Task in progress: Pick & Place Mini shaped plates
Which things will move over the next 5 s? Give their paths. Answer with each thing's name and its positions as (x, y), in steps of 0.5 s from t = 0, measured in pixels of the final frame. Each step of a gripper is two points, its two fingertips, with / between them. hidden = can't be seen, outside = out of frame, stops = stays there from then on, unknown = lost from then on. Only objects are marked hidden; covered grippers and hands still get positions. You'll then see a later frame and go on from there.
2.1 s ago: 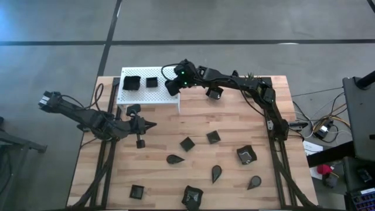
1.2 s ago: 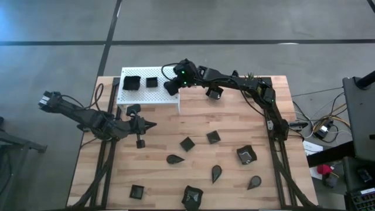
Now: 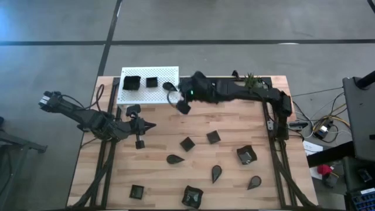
robot's left gripper: (156, 125)/(156, 125) (156, 141)/(156, 141) (150, 161)/(150, 161) (143, 176)/(143, 176) (139, 187)/(139, 187) (138, 187)/(138, 188) (139, 186)/(137, 189) (139, 185)/(138, 188) (140, 185)/(138, 189) (140, 186)/(139, 190) (139, 188)/(139, 188)
robot's right gripper: (181, 92)/(181, 92) (187, 122)/(187, 122) (193, 146)/(193, 146) (194, 154)/(194, 154) stops

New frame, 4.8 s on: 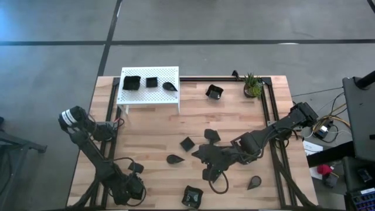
small black square dish: (137, 192) (139, 196) (148, 185) (157, 149) (152, 110) (149, 78) (150, 79) (152, 81) stops
robot's left gripper: (139, 187)/(138, 189) (141, 193)/(141, 193) (149, 181)/(149, 181) (155, 143)/(155, 143) (149, 99)/(149, 99) (143, 75)/(143, 75) (149, 75)/(149, 75) stops

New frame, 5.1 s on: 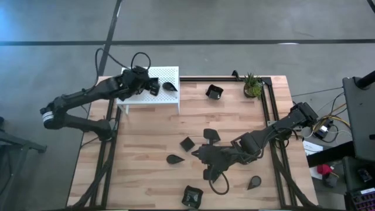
robot's left gripper: (148, 77)/(150, 78) (152, 103)/(152, 103) (156, 134)/(156, 134) (164, 151)/(164, 151) (169, 167)/(169, 167) (173, 177)/(173, 177) (181, 185)/(180, 188) (191, 182)/(189, 186) (191, 184)/(190, 188) stops
robot's right gripper: (192, 153)/(192, 153) (192, 153)/(192, 153) (195, 154)/(195, 153) (202, 160)/(202, 160) (201, 163)/(201, 163) (199, 165)/(199, 165) (200, 168)/(200, 168) (202, 171)/(202, 171) stops

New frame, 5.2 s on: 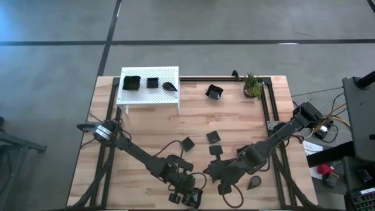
black wavy square bowl: (192, 197) (190, 196) (187, 182) (177, 158) (161, 127) (146, 95) (133, 81) (133, 79) (133, 79) stops
robot's left gripper: (191, 186)/(189, 189) (189, 187)/(188, 188) (187, 181)/(187, 181) (176, 144)/(176, 144) (159, 110)/(159, 110) (138, 89)/(138, 89) (122, 80)/(122, 80) (123, 79)/(123, 79) (125, 79)/(125, 79) (124, 79)/(126, 80) (122, 77)/(125, 78)

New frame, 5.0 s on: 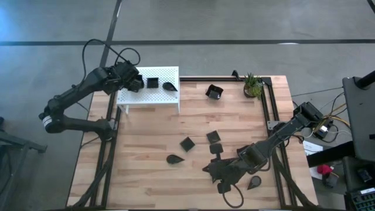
robot's left gripper: (122, 77)/(125, 78) (134, 85)/(136, 87) (138, 98)/(140, 100) (132, 89)/(134, 91) (135, 90)/(137, 92) (148, 110)/(150, 113) (160, 139)/(161, 142) (170, 152)/(170, 155) (176, 157)/(176, 160) stops
robot's right gripper: (203, 170)/(203, 170) (202, 168)/(202, 168) (202, 168)/(202, 168) (202, 168)/(202, 168) (204, 166)/(204, 166) (205, 164)/(205, 164) (211, 160)/(211, 160) (225, 158)/(225, 158) (235, 161)/(235, 161) (236, 161)/(238, 158) (238, 158)/(241, 156)

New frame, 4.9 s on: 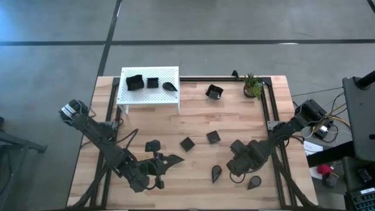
black wavy square bowl: (247, 155) (247, 155) (246, 154) (241, 151) (231, 147) (219, 139) (211, 139) (206, 144) (202, 147) stops
robot's left gripper: (176, 158)/(177, 161) (176, 158)/(177, 161) (176, 158)/(177, 161) (176, 158)/(177, 161) (176, 158)/(177, 161) (176, 158)/(177, 161) (177, 156)/(177, 159) (186, 153)/(185, 156) (193, 151)/(193, 154) (196, 152)/(195, 154) (197, 150)/(197, 153)
robot's right gripper: (237, 159)/(240, 156) (237, 157)/(240, 155) (238, 154)/(238, 154) (234, 154)/(234, 154) (224, 150)/(224, 150) (209, 140)/(209, 140) (206, 144)/(206, 143) (203, 155)/(203, 155) (202, 157)/(202, 157) stops

